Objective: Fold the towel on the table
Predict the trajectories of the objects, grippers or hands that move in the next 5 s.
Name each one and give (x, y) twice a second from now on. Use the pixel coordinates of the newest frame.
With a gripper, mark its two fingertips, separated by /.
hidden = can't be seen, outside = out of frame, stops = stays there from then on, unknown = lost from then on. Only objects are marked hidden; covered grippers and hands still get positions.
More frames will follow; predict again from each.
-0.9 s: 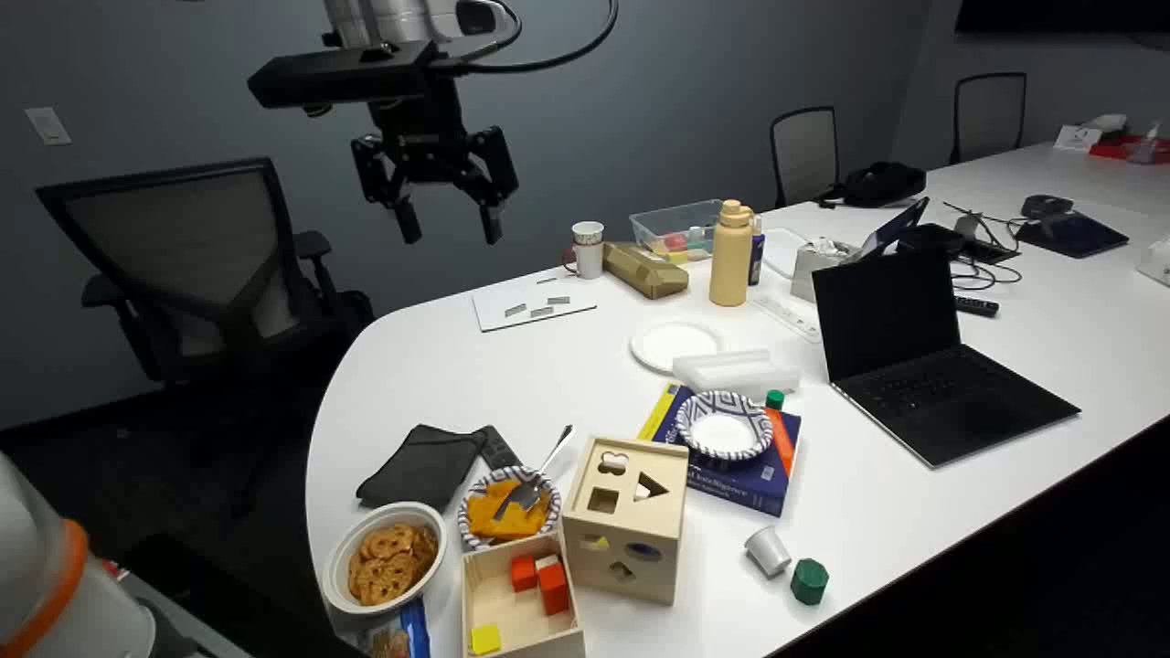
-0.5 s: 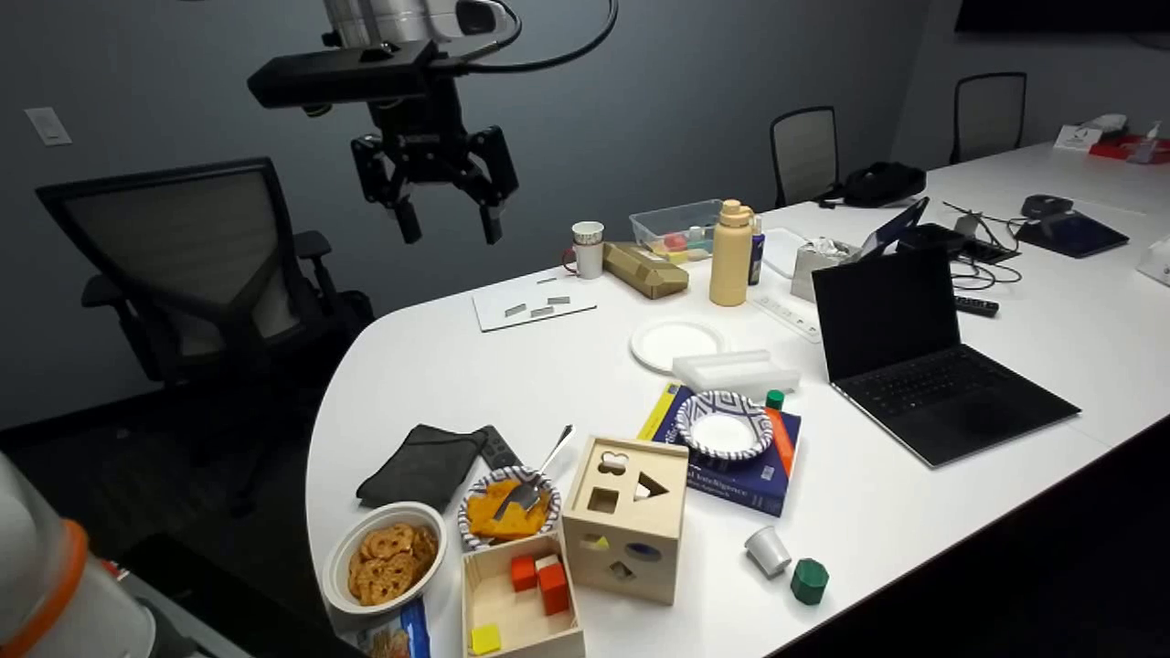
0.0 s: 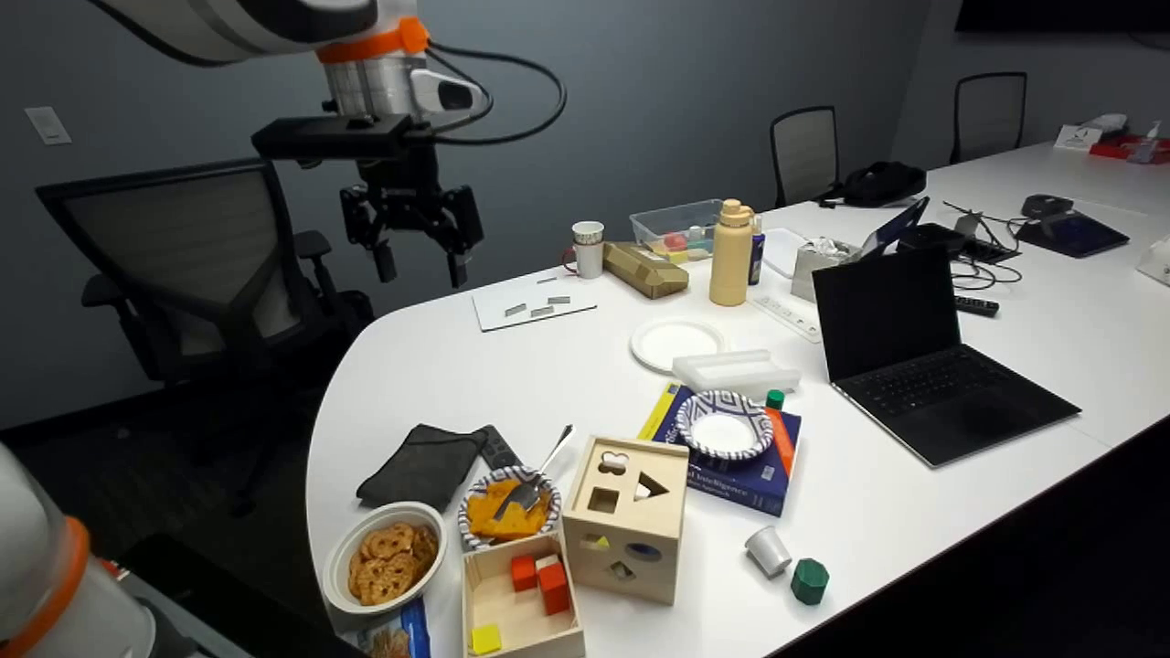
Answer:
gripper: (463, 283)/(396, 280) (413, 391)/(365, 372) (415, 458)/(385, 425) (417, 485)/(395, 448) (433, 497)/(412, 459) (447, 494)/(426, 456) (447, 503)/(427, 464) (447, 507)/(429, 470) (447, 500)/(440, 486) (448, 490)/(447, 488) (420, 483)/(420, 481)

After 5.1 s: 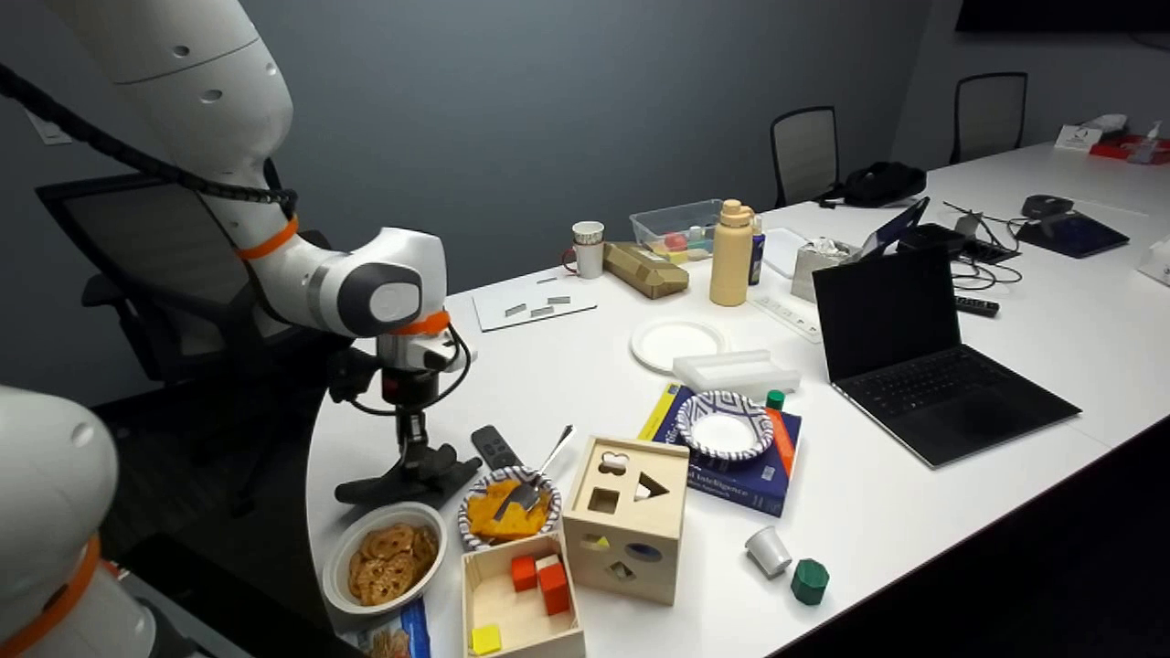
gripper: (411, 479)/(410, 477) (414, 445)/(413, 444) (430, 455)/(430, 454) (421, 457)/(420, 456) (427, 451)/(426, 450) (427, 449)/(425, 448) (425, 453)/(415, 448) (437, 448)/(405, 430) (440, 443)/(399, 420) (441, 437)/(398, 415) (438, 404)/(393, 384)

